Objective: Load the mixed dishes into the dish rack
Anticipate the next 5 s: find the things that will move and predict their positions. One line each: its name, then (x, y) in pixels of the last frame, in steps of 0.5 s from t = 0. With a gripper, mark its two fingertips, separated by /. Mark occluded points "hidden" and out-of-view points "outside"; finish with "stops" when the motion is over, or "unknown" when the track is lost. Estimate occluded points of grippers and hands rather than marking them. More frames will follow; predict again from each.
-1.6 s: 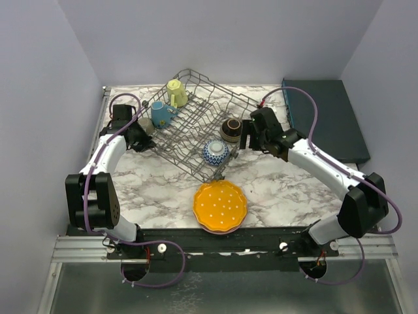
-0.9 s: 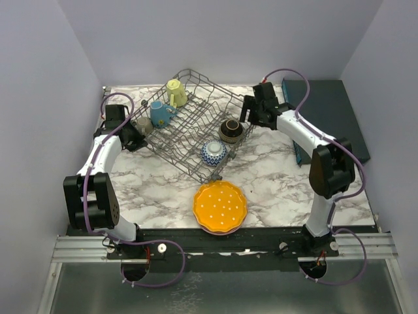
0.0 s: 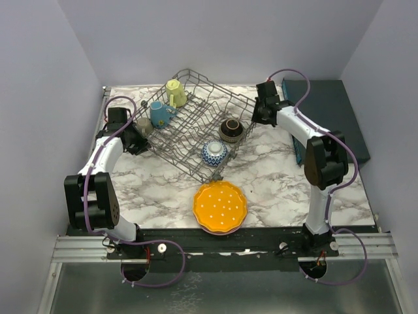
wire dish rack: (197, 125) (200, 127) (203, 128) (209, 130) (218, 129) (220, 124) stops
yellow-green mug: (176, 93) (184, 92) (192, 92) (204, 92) (219, 91) (221, 88) stops
blue mug: (161, 114) (167, 112) (172, 109) (181, 106) (195, 102) (197, 98) stops
small grey cup: (144, 126) (149, 121) (154, 117) (163, 112) (176, 105) (178, 101) stops
dark brown bowl: (231, 130) (233, 135) (235, 141) (239, 146) (244, 150) (245, 146) stops
robot's left gripper: (147, 148)/(150, 145) (150, 149)/(153, 146) (154, 149)/(157, 146) (155, 145)/(160, 141) (167, 141)/(171, 138) (167, 136)/(171, 133) (166, 133)/(171, 130) (168, 141)/(173, 138) (166, 155)/(171, 152) (178, 175)/(183, 173) (188, 197)/(193, 195)
robot's right gripper: (253, 121)/(255, 121) (256, 126)/(256, 126) (259, 136)/(260, 136) (259, 146)/(261, 146) (266, 155)/(268, 156) (265, 150)/(266, 151) (261, 146)/(266, 150) (254, 137)/(265, 144) (253, 140)/(266, 144) (253, 158)/(267, 160) (252, 168)/(265, 169)

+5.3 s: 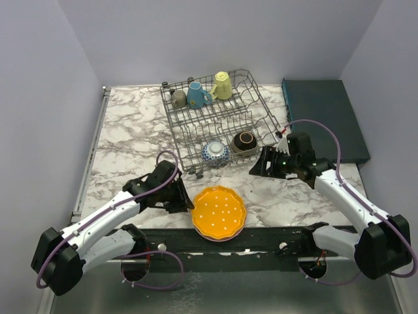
orange dotted plate: (219, 212) (219, 212) (219, 212) (219, 211) (217, 209) (212, 206) (208, 208) stops
robot's left gripper: (188, 209)/(194, 206) (189, 211)/(195, 208) (193, 210)/(195, 210) (193, 209)/(195, 208) (193, 203)/(194, 203) (186, 204)/(187, 203) (182, 209)/(184, 208) (181, 212)/(182, 211) (183, 213)/(184, 212) stops
robot's right gripper: (250, 172)/(263, 174) (250, 173)/(262, 175) (250, 177)/(262, 179) (249, 178)/(260, 180) (247, 184)/(256, 185) (242, 188)/(251, 190) (233, 196)/(242, 197) (226, 202)/(236, 202) (220, 204)/(230, 203) (218, 204)/(227, 203) (219, 205)/(224, 205)

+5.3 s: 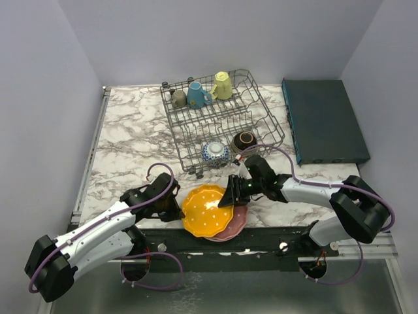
orange dotted plate: (207, 211) (207, 210) (207, 205) (210, 193) (215, 178) (225, 153) (235, 124) (243, 104) (248, 96) (251, 93) (251, 93)
robot's left gripper: (183, 216)/(184, 216) (182, 217)/(183, 216) (183, 210)/(186, 208) (182, 196)/(189, 193) (178, 186)/(188, 183) (173, 181)/(186, 178) (171, 175)/(188, 175) stops
robot's right gripper: (218, 205)/(223, 206) (217, 206)/(220, 206) (219, 200)/(222, 200) (221, 188)/(224, 188) (230, 175)/(233, 175) (237, 151)/(241, 151) (243, 122)/(248, 122) (258, 98)/(263, 98) (256, 92)/(261, 91) (260, 89)/(265, 88) (258, 89)/(262, 88)

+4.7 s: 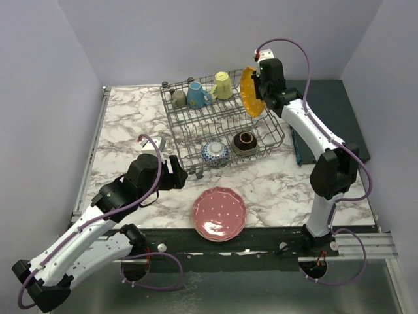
orange dotted plate: (253, 92) (250, 94) (251, 94) (251, 99) (250, 103) stops
robot's right gripper: (260, 89)/(265, 88) (257, 91)/(262, 90) (258, 90)/(263, 88) (257, 95)/(262, 94) (256, 100)/(260, 99) (256, 100)/(260, 99) (251, 99)/(264, 97) (248, 99)/(265, 97) (248, 82)/(267, 82) (247, 90)/(266, 90) (247, 120)/(263, 119)

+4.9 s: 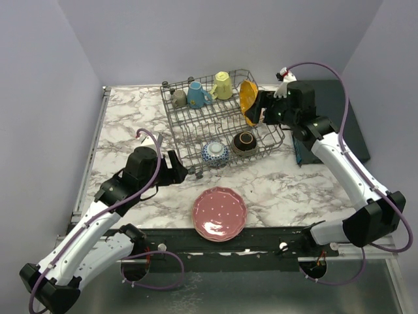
pink dotted plate: (219, 213) (219, 213) (219, 213) (219, 213) (219, 213) (219, 213) (219, 213) (219, 213) (216, 212) (212, 211) (210, 211)
robot's left gripper: (170, 172)/(187, 171) (183, 184)/(197, 181) (188, 202)/(199, 199) (190, 212)/(197, 210) (190, 213)/(194, 211) (191, 213)/(195, 211) (192, 212)/(194, 212) (193, 211)/(193, 211) (190, 210)/(190, 210) (185, 210)/(185, 210) (183, 210)/(183, 210)
robot's right gripper: (246, 113)/(263, 112) (247, 147)/(260, 146) (243, 177)/(252, 177) (235, 191)/(243, 190) (233, 192)/(242, 192) (231, 194)/(240, 193) (231, 194)/(240, 193) (231, 195)/(240, 194) (230, 196)/(239, 195) (227, 203)/(237, 202) (226, 207)/(237, 205)

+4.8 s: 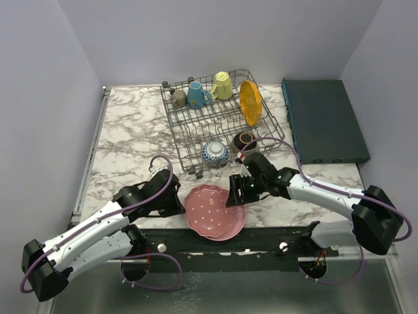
pink dotted plate: (210, 211) (209, 211) (209, 211) (209, 209) (209, 208) (208, 208) (210, 207) (218, 203) (222, 190) (228, 171) (228, 147)
robot's left gripper: (184, 210)/(184, 210) (183, 210)/(183, 210) (183, 212)/(183, 212) (183, 214)/(183, 214) (184, 214)/(184, 214) (183, 216)/(183, 216) (185, 214)/(185, 214) (183, 204)/(190, 201) (178, 192)/(194, 188) (175, 179)/(195, 180) (175, 175)/(195, 178)
robot's right gripper: (227, 205)/(237, 204) (224, 208)/(234, 206) (219, 207)/(230, 206) (220, 210)/(229, 209) (219, 209)/(226, 210) (220, 208)/(222, 209) (221, 207)/(224, 208) (230, 203)/(232, 204) (234, 191)/(238, 191) (241, 171)/(245, 170) (241, 145)/(246, 143)

